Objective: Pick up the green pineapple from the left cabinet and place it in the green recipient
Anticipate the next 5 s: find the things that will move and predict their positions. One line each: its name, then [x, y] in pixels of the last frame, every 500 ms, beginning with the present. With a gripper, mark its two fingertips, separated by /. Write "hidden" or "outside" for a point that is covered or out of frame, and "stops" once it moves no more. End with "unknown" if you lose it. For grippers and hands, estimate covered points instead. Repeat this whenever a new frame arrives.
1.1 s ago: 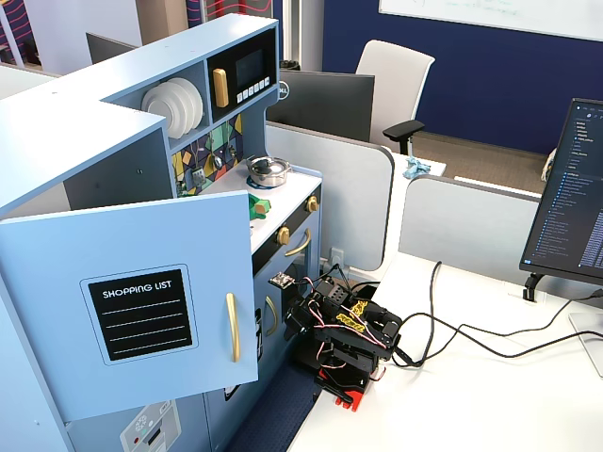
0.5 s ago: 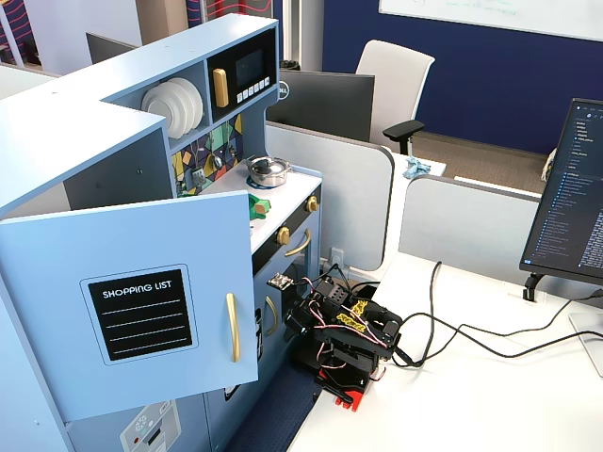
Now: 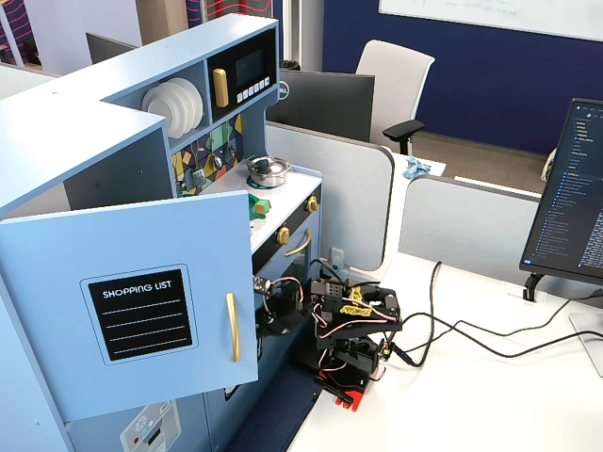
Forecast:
black robot gripper: [253, 340]/[254, 344] [236, 331]/[238, 342] [220, 322]/[222, 340] [204, 313]/[205, 338] [189, 310]/[190, 334] [175, 307]/[175, 331] [168, 308]/[168, 329] [172, 310]/[172, 324] [195, 289]/[194, 303] [217, 268]/[216, 281] [232, 236]/[228, 246]

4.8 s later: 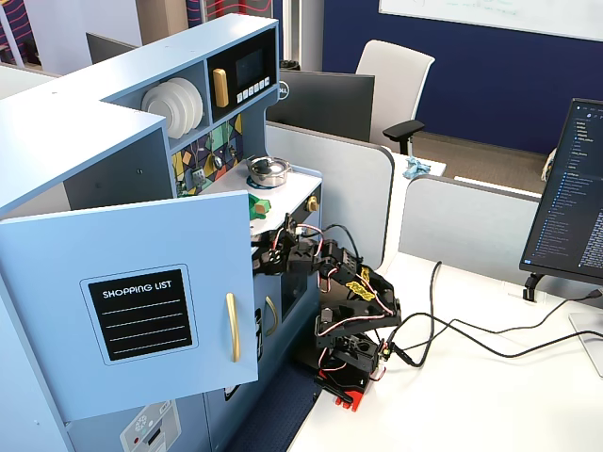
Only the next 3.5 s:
green toy pineapple: hidden [234, 195] [217, 188] [198, 190] hidden hidden hidden hidden
black robot gripper: [232, 251]/[229, 263] [233, 212]/[227, 222] [218, 188]/[210, 197] [202, 184]/[192, 197] [203, 182]/[196, 197] [220, 204]/[219, 218] [253, 269]/[254, 278] [286, 334]/[288, 338]

